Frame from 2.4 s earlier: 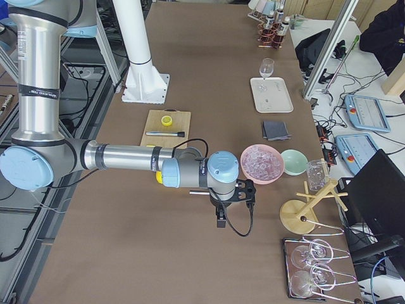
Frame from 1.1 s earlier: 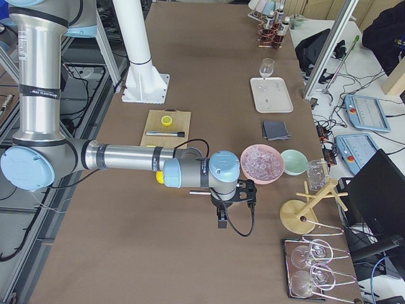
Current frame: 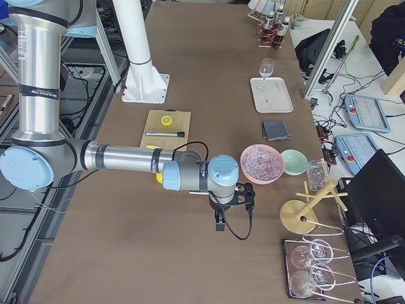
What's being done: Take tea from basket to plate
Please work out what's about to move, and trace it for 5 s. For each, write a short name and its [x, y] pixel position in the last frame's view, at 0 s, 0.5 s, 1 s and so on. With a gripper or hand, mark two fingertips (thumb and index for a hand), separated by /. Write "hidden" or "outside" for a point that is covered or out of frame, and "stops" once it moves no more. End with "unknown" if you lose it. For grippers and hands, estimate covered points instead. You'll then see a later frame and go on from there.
tea bottle with white cap: [280, 33] [280, 33] [280, 33] [280, 33] [281, 32] [281, 31] [281, 30] [263, 29] [250, 39] [236, 50] [226, 60]
copper wire basket: [271, 30] [271, 30] [271, 30] [271, 30] [271, 29] [271, 28] [271, 27] [255, 24] [241, 33] [228, 43] [217, 52]
tea bottle with white cap: [268, 27] [268, 27] [268, 27] [268, 27] [268, 26] [268, 25] [267, 24] [249, 21] [235, 31] [221, 40] [211, 50]
tea bottle with white cap: [277, 21] [277, 21] [277, 21] [277, 21] [277, 20] [277, 19] [276, 18] [260, 15] [247, 23] [234, 32] [225, 41]
right gripper: [214, 204]/[224, 204] [216, 199]/[226, 199] [218, 194]/[228, 194] [220, 189]/[231, 189] [227, 174]/[237, 173] [234, 160]/[244, 157] [241, 146]/[250, 141] [236, 132]/[246, 131] [232, 120]/[242, 121] [227, 109]/[238, 111] [223, 97]/[234, 101]

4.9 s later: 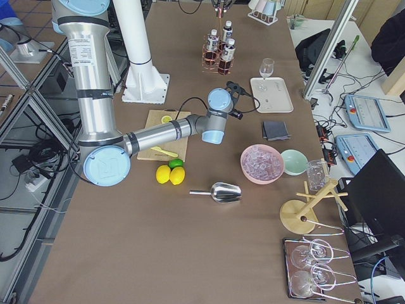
tea bottle with white cap: [227, 57] [224, 67] [220, 77] [218, 84] [216, 85] [215, 86] [214, 86] stops
copper wire basket: [218, 49] [215, 59] [212, 70] [210, 77] [208, 77] [207, 78] [206, 78] [206, 78] [204, 79] stops
tea bottle with white cap: [211, 47] [208, 57] [205, 67] [203, 74] [202, 74] [200, 75] [200, 75] [199, 75] [199, 76] stops
tea bottle with white cap: [225, 38] [222, 49] [220, 60] [218, 68] [217, 67] [217, 67] [216, 67] [216, 67] [215, 68] stops
right gripper: [224, 100]/[235, 104] [220, 90]/[231, 93] [216, 79]/[227, 82] [213, 72]/[224, 75] [212, 72]/[223, 75] [211, 72]/[222, 75] [211, 72]/[221, 74] [210, 71]/[221, 74] [210, 68]/[220, 71] stops
left gripper: [218, 10]/[222, 11] [216, 20]/[220, 21] [214, 31]/[217, 31] [212, 38]/[215, 39] [210, 39]/[214, 40] [209, 40]/[213, 41] [208, 41]/[212, 41] [208, 41]/[212, 42] [206, 42]/[210, 43] stops

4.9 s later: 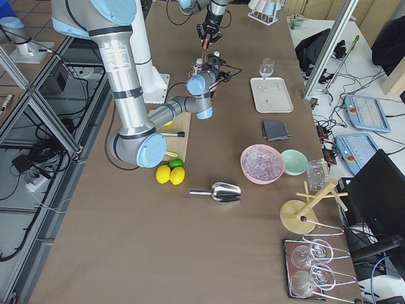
tea bottle with white cap: [211, 87] [210, 87] [210, 87] [210, 87] [211, 83] [212, 79] [220, 76] [230, 76] [247, 84] [261, 86] [272, 86]
copper wire basket: [203, 80] [203, 80] [202, 80] [202, 80] [202, 80] [202, 80] [201, 78] [201, 74] [208, 64] [219, 50] [230, 35]
tea bottle with white cap: [197, 77] [196, 77] [196, 77] [196, 77] [196, 77] [196, 77] [195, 76] [195, 73] [202, 63] [213, 49] [224, 33]
tea bottle with white cap: [214, 69] [213, 69] [213, 69] [213, 70] [213, 70] [213, 70] [212, 69] [212, 66] [218, 58] [229, 43] [239, 29]
right gripper: [208, 67]/[219, 69] [209, 68]/[218, 70] [209, 70]/[216, 72] [210, 71]/[215, 73] [211, 66]/[217, 68] [213, 61]/[219, 63] [221, 59]/[227, 60] [233, 59]/[239, 61] [251, 67]/[256, 69] [263, 68]/[269, 70] [272, 69]/[277, 72]
left gripper: [204, 43]/[208, 44] [203, 43]/[207, 44] [203, 43]/[207, 44] [202, 44]/[206, 44] [202, 43]/[206, 44] [202, 43]/[206, 44] [201, 41]/[205, 41] [202, 36]/[206, 37] [209, 25]/[213, 26] outside outside

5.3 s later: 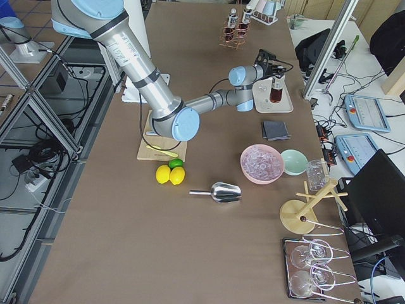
tea bottle with white cap: [277, 87] [274, 89] [271, 91] stops
copper wire basket: [235, 27] [241, 24] [246, 20] [252, 17] [253, 22] [253, 27] stops
tea bottle with white cap: [230, 25] [235, 21] [241, 18] [246, 14] [246, 19] [247, 24] stops
tea bottle with white cap: [244, 22] [249, 19] [254, 17] [259, 14] [260, 20] [261, 25] stops
right gripper: [277, 70]/[282, 72] [274, 72]/[279, 75] [271, 74]/[276, 77] [268, 77]/[273, 79] [268, 75]/[274, 80] [267, 75]/[274, 80] [257, 78]/[264, 85] [249, 85]/[256, 93] [246, 107]/[254, 113] [244, 126]/[253, 129] [245, 140]/[254, 139]

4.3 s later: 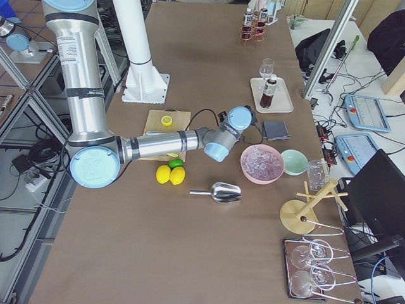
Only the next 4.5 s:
right gripper: [244, 122]/[252, 125] [245, 135]/[253, 135] [245, 149]/[254, 147] [236, 169]/[246, 168] [228, 188]/[238, 189] [217, 201]/[228, 203] [208, 203]/[219, 205] [211, 203]/[221, 204] [211, 208]/[221, 208] [209, 214]/[219, 214]
human hand: outside outside outside outside outside outside outside [375, 40]/[368, 42] [362, 40]/[356, 42] [346, 39]/[340, 41]

